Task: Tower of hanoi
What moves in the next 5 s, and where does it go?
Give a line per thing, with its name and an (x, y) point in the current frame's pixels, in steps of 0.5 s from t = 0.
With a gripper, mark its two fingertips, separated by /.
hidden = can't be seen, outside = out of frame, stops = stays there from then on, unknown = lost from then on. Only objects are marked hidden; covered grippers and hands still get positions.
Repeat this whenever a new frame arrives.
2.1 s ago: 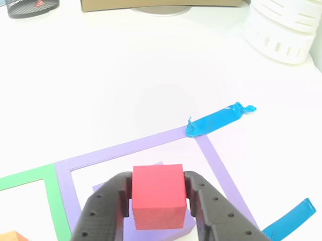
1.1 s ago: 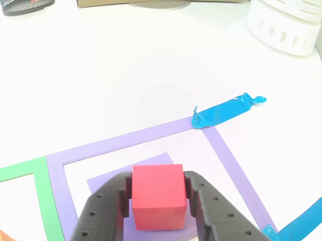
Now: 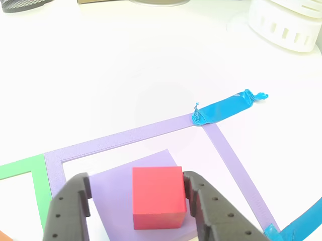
small red cube: (158, 197) (168, 236) (227, 191) (269, 149) (292, 128) hidden hidden hidden hidden hidden hidden
green block: hidden hidden (31, 201) (84, 137) (122, 97) (127, 116) (115, 146) (109, 172) (113, 194) (111, 198) (109, 203)
robot gripper: (85, 176)/(187, 174) (99, 175)/(187, 174) (148, 176)/(187, 174) (158, 176)/(187, 174) (158, 176)/(187, 174) (100, 177)/(187, 174) (46, 180)/(187, 174) (33, 183)/(187, 174) (31, 183)/(187, 174) (29, 184)/(187, 174) (28, 184)/(187, 174)

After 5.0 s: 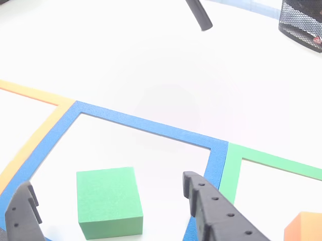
small red cube: hidden hidden hidden hidden hidden hidden hidden (307, 230) (274, 177) (258, 141) (272, 150)
green block: (109, 203) (119, 199) (127, 208) (135, 193) (146, 193) (150, 193) stops
robot gripper: (28, 184)/(187, 174) (28, 184)/(187, 174) (29, 184)/(187, 174) (53, 179)/(187, 174) (92, 176)/(188, 174) (107, 175)/(189, 174) stops

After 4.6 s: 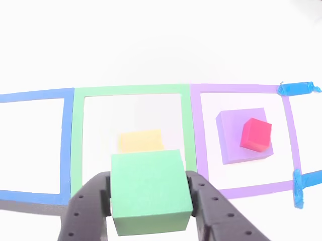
small red cube: (256, 135) (277, 154) (298, 174) (309, 175) (314, 164) (317, 158) (318, 161) (321, 167) (319, 164) (304, 175) (263, 170)
green block: (150, 193) (150, 193) (150, 193) (150, 193) (150, 193) (150, 193) (150, 193) (150, 193) (148, 188) (150, 196) (140, 189)
robot gripper: (107, 175)/(189, 174) (107, 175)/(189, 174) (107, 175)/(189, 174) (107, 175)/(189, 174) (107, 175)/(189, 174) (107, 175)/(189, 174) (107, 175)/(189, 174) (107, 175)/(189, 174) (79, 177)/(188, 174) (83, 179)/(187, 174) (148, 175)/(187, 174)

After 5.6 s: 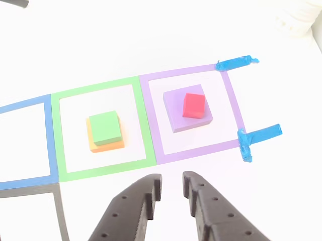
small red cube: (194, 106) (148, 140) (146, 188) (147, 181) (148, 177) (152, 183) (157, 189) (159, 192) stops
green block: (105, 128) (31, 189) (2, 237) hidden hidden hidden hidden hidden (73, 193) (107, 196) (140, 199)
robot gripper: (158, 176)/(187, 174) (76, 177)/(187, 174) (54, 179)/(187, 174) (65, 177)/(187, 174) (78, 176)/(187, 174) (98, 176)/(187, 174) (119, 175)/(188, 174) (128, 175)/(188, 174) stops

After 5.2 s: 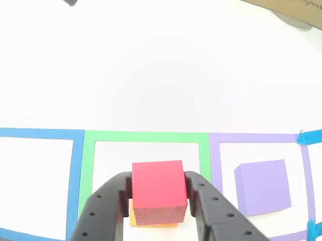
small red cube: (159, 192) (159, 192) (159, 192) (159, 192) (159, 192) (159, 192) (158, 192) (150, 196) (136, 204) (114, 181) (59, 115)
green block: (156, 200) (158, 212) (145, 216) (146, 209) (151, 210) (152, 208) (151, 207) (144, 210) (132, 213) (113, 187) (64, 121)
robot gripper: (128, 175)/(188, 174) (128, 175)/(188, 174) (128, 175)/(188, 174) (128, 175)/(188, 174) (128, 175)/(188, 174) (128, 175)/(188, 174) (116, 175)/(188, 174) (121, 175)/(187, 174) (143, 176)/(187, 174) (158, 176)/(187, 174) (142, 176)/(187, 174)

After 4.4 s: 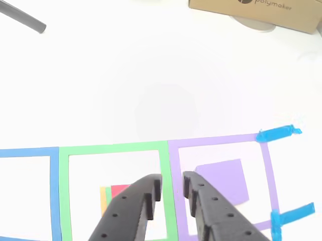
small red cube: (125, 198) (67, 113) (27, 126) hidden hidden hidden hidden hidden hidden hidden hidden
green block: (123, 204) (71, 119) (34, 131) hidden hidden hidden hidden hidden hidden hidden hidden
robot gripper: (158, 176)/(187, 174) (158, 176)/(187, 174) (76, 176)/(187, 174) (30, 186)/(187, 174) (2, 197)/(187, 174) (0, 206)/(187, 174) (0, 205)/(187, 174) (0, 202)/(187, 174) (0, 199)/(187, 174) (1, 194)/(187, 174) (6, 190)/(187, 174)

